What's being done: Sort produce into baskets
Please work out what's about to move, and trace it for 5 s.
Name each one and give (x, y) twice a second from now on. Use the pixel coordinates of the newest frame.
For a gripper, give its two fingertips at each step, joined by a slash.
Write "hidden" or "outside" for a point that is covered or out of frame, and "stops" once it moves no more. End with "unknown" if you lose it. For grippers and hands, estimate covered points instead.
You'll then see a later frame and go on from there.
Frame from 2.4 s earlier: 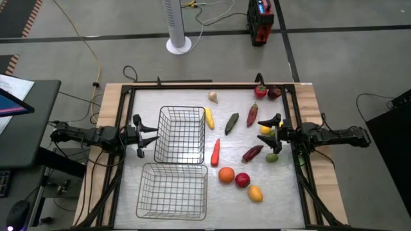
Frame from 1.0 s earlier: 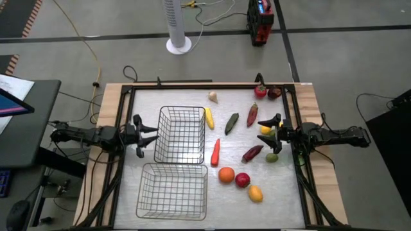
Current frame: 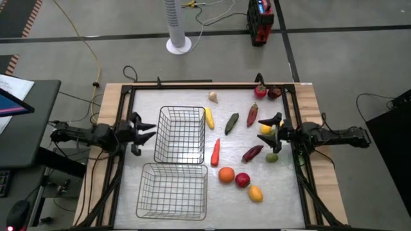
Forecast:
robot's left gripper: (155, 127)/(156, 132) (148, 121)/(148, 127) (141, 115)/(141, 122) (140, 120)/(140, 127) (145, 113)/(147, 118) (148, 107)/(151, 112) (150, 106)/(152, 111) (148, 104)/(152, 110) stops
robot's right gripper: (257, 134)/(259, 121) (260, 131)/(259, 120) (261, 120)/(264, 112) (260, 124)/(262, 114) (253, 122)/(258, 113) (243, 128)/(248, 116) (252, 116)/(262, 108) (256, 127)/(264, 119) (261, 137)/(268, 124) (250, 160)/(250, 145) (248, 160)/(247, 147)

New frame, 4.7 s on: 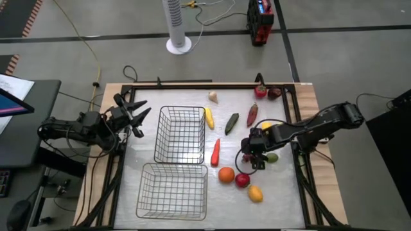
purple eggplant: (252, 153) hidden hidden (245, 141) (223, 139) (209, 142) (209, 146) stops
robot's right gripper: (249, 159)/(249, 146) (249, 161)/(247, 148) (250, 163)/(248, 152) (242, 146)/(242, 140) (198, 126)/(199, 117) (215, 126)/(217, 116) (235, 127)/(233, 116) (237, 128)/(232, 117) (236, 124)/(234, 120) (215, 115)/(214, 109) (197, 128)/(196, 116)

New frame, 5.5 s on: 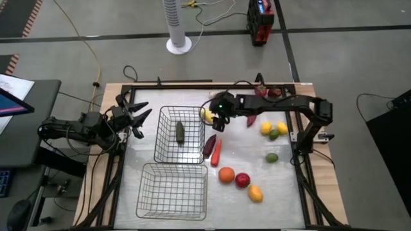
yellow corn cob: (209, 118) (209, 118) (211, 119) (206, 120) (197, 124) (194, 140) (192, 149) stops
robot's right gripper: (211, 118)/(216, 107) (208, 123)/(213, 114) (211, 122)/(214, 118) (222, 112)/(225, 106) (195, 132)/(197, 124) (213, 105)/(219, 96) (212, 101)/(217, 93) (211, 99)/(216, 91) (208, 97)/(213, 89) (208, 102)/(213, 94) (213, 104)/(216, 98)

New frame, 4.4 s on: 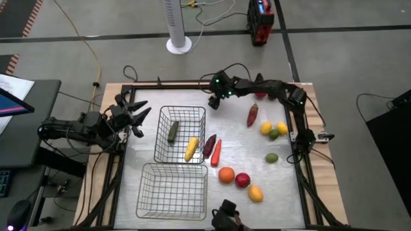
purple eggplant: (209, 146) (209, 146) (209, 146) (209, 146) (209, 146) (209, 146) (209, 146) (209, 147) (219, 136) (209, 125) (187, 123)
garlic bulb: hidden hidden hidden (190, 120) (178, 145) (173, 155) stops
orange carrot: (216, 153) (216, 153) (216, 153) (216, 153) (216, 153) (216, 153) (218, 154) (222, 156) (222, 156) (224, 159) (225, 160)
robot's left gripper: (148, 102)/(151, 108) (148, 102)/(152, 108) (149, 103)/(152, 109) (148, 103)/(152, 108) (149, 104)/(152, 109) (150, 104)/(153, 110) (151, 106)/(154, 112) (151, 106)/(154, 112) (151, 106)/(154, 112) (149, 103)/(152, 108) (162, 115)/(164, 121)
robot's right gripper: (208, 100)/(213, 92) (212, 103)/(216, 97) (215, 104)/(217, 99) (186, 126)/(186, 118) (199, 133)/(199, 120) (217, 144)/(216, 132) (213, 147)/(210, 137) (218, 146)/(215, 137) (227, 137)/(226, 132) (216, 124)/(217, 119) (195, 126)/(195, 120)

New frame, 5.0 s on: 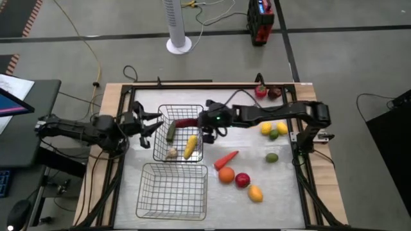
purple eggplant: (187, 123) (183, 130) (182, 135) stops
round orange: (226, 175) (226, 175) (226, 175) (226, 175) (226, 175) (226, 175) hidden hidden hidden (216, 158) (208, 169)
robot's right gripper: (195, 126)/(195, 120) (201, 127)/(202, 115) (222, 138)/(223, 126) (225, 154)/(225, 144) (224, 173)/(224, 160) (225, 183)/(226, 166) (224, 183)/(226, 166) (226, 180)/(227, 165) (225, 172)/(226, 157) (214, 169)/(215, 152) (196, 189)/(192, 169)

